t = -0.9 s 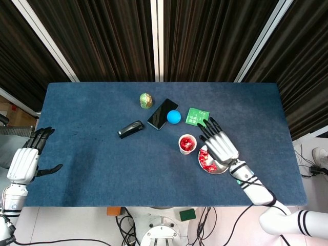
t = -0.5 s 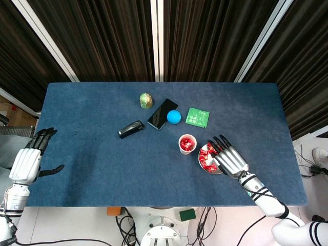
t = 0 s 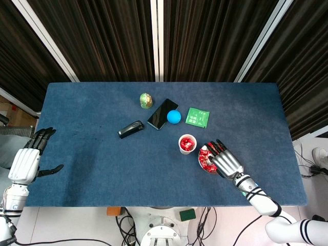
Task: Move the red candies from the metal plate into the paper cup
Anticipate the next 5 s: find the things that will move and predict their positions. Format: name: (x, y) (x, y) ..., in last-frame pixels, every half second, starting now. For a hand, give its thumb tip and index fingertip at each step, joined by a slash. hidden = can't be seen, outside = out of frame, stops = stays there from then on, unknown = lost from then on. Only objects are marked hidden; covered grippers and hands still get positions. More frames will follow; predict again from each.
red wrapped candy: (212, 167) (210, 167) (209, 166) (210, 166) (208, 150) (190, 142) (186, 142) stops
right robot hand: (214, 169)/(209, 158) (212, 169)/(206, 160) (211, 168)/(205, 161) (212, 168)/(206, 160) (210, 152)/(204, 142) (192, 144)/(186, 132) (189, 143)/(181, 132) (207, 148)/(200, 135) (227, 155)/(222, 143) (227, 157)/(223, 145) (227, 158)/(223, 146)

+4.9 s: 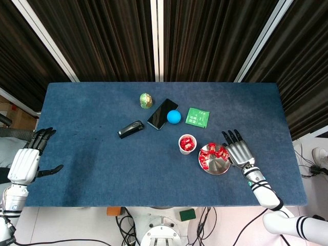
red wrapped candy: (225, 155) (223, 156) (223, 156) (223, 156) (222, 155) (217, 150) (201, 143) (188, 143) stops
left robot hand: (63, 166)/(56, 130) (63, 166)/(55, 130) (63, 166)/(55, 130) (63, 166)/(55, 130) (63, 166)/(55, 130) (63, 165)/(55, 130) (62, 165)/(53, 130) (61, 165)/(53, 130) (61, 165)/(53, 130) (61, 165)/(52, 130) (50, 172)/(44, 138)
right robot hand: (228, 157)/(223, 146) (226, 159)/(221, 147) (226, 159)/(221, 148) (225, 159)/(221, 148) (225, 158)/(221, 147) (219, 152)/(215, 141) (203, 146)/(198, 134) (191, 146)/(184, 135) (196, 146)/(187, 132) (237, 147)/(234, 122) (279, 166)/(283, 138)

